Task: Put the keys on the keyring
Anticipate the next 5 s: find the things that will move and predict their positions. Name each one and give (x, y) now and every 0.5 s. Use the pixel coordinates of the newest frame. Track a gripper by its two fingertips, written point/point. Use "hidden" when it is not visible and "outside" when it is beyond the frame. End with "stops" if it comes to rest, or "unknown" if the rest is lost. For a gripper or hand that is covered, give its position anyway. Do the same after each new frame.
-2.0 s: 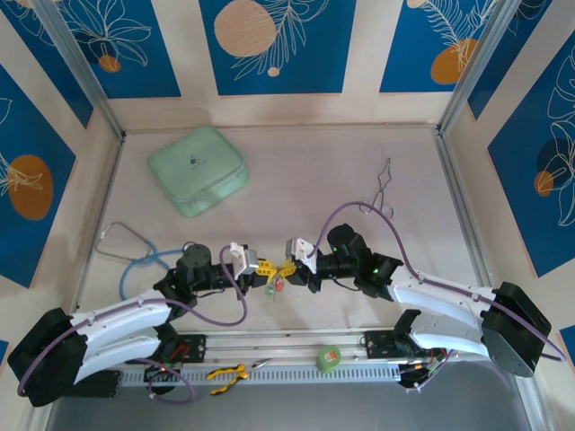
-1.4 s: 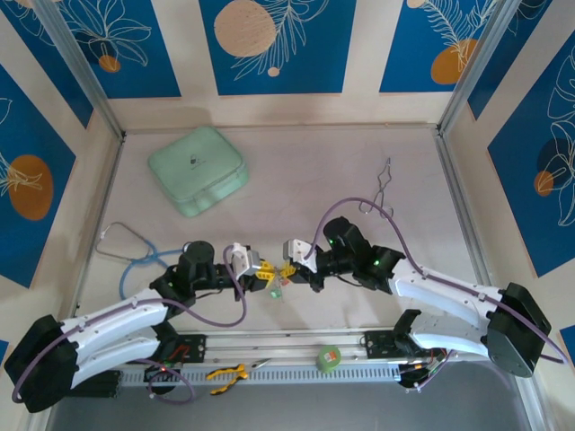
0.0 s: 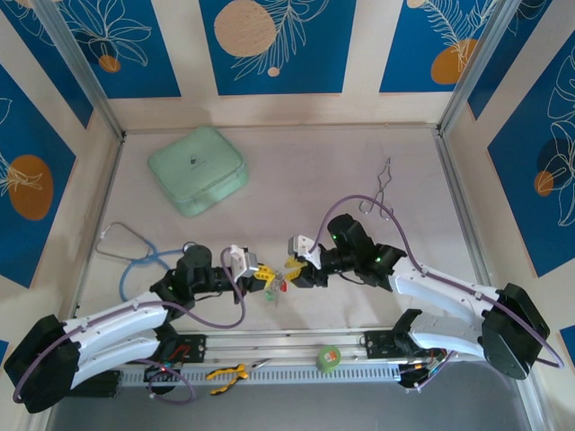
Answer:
key with green tag: (270, 295) (278, 291) (271, 289) (277, 295) (270, 294) (277, 294) (278, 290) (274, 290) (281, 289) (274, 293) (271, 292)

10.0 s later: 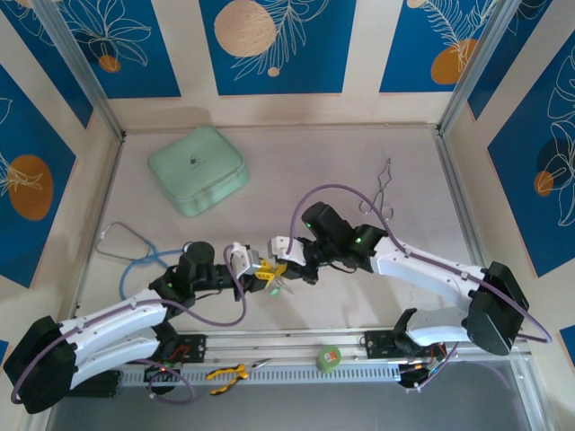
metal key holder with rings: (279, 282) (278, 295) (283, 291) (279, 290) (279, 290) (278, 289) stops

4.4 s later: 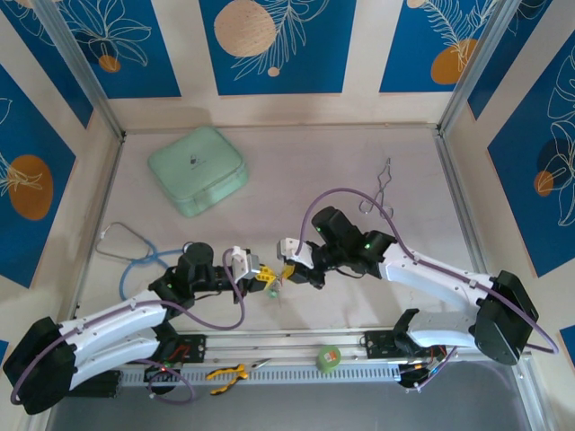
robot's left gripper: (274, 276)/(274, 277) (274, 274)/(274, 275) (276, 271)/(276, 272) (277, 268)/(277, 271) (276, 268)/(277, 275) (276, 274)/(276, 276) (275, 273)/(276, 274) (275, 272)/(276, 273) (275, 270)/(275, 270) (276, 266)/(276, 267) (276, 264)/(276, 264)
robot's right gripper: (285, 274)/(285, 274) (285, 276)/(285, 275) (283, 275)/(284, 267) (283, 272)/(283, 271) (284, 274)/(284, 274) (284, 277)/(284, 277) (289, 272)/(289, 266) (287, 270)/(287, 270) (284, 273)/(284, 272) (285, 272)/(286, 262) (282, 266)/(282, 265)

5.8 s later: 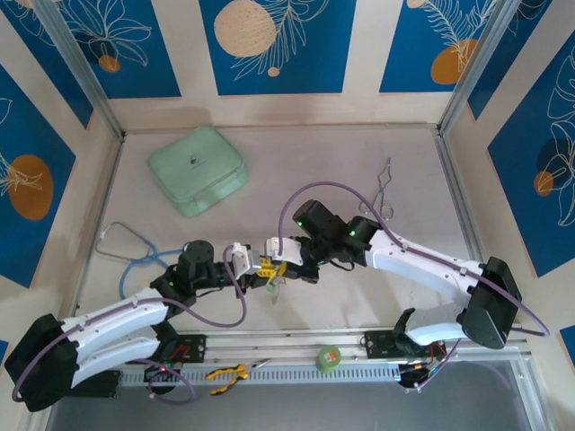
metal key holder with rings: (276, 285) (280, 283) (279, 281) (280, 281) (271, 285) (282, 271) (279, 276) (282, 277) (280, 278) (279, 279) (285, 275)
key with green tag: (270, 286) (278, 287) (275, 286) (276, 285) (270, 284) (282, 281) (272, 281) (279, 282) (275, 282) (275, 283) (284, 281)
robot's right gripper: (282, 272)/(282, 271) (285, 269)/(285, 263) (285, 270)/(286, 264) (286, 267)/(286, 267) (284, 269)/(284, 269) (287, 272)/(288, 266) (287, 268)/(288, 259) (283, 266)/(284, 263) (292, 271)/(295, 256) (283, 270)/(284, 263) (289, 261)/(289, 261)

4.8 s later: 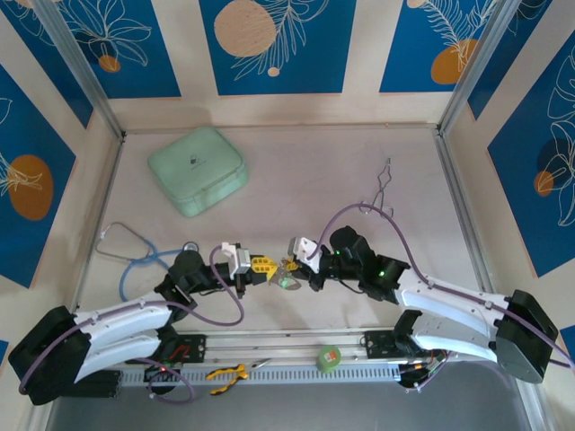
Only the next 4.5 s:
metal key holder with rings: (285, 277) (285, 273) (269, 268) (221, 249) (247, 271) (271, 285) (276, 288) stops
key with red tag: (288, 273) (288, 269) hidden hidden hidden hidden (311, 293) stops
key with green tag: (285, 282) (282, 280) hidden hidden (272, 290) (292, 301) stops
robot's left gripper: (276, 265)/(276, 266) (276, 259)/(278, 268) (226, 226)/(249, 244) (172, 231)/(202, 231) (177, 231)/(207, 231) (182, 229)/(213, 230) (178, 220)/(213, 221) (159, 213)/(194, 211) (162, 214)/(195, 214) (168, 206)/(201, 206)
robot's right gripper: (286, 264)/(287, 264) (288, 260)/(288, 260) (274, 256)/(274, 256) (230, 239)/(230, 239) (277, 284)/(277, 284) (314, 293)/(313, 290) (323, 267)/(327, 254) (360, 205)/(373, 202) (366, 209)/(378, 207) (368, 200)/(380, 198)

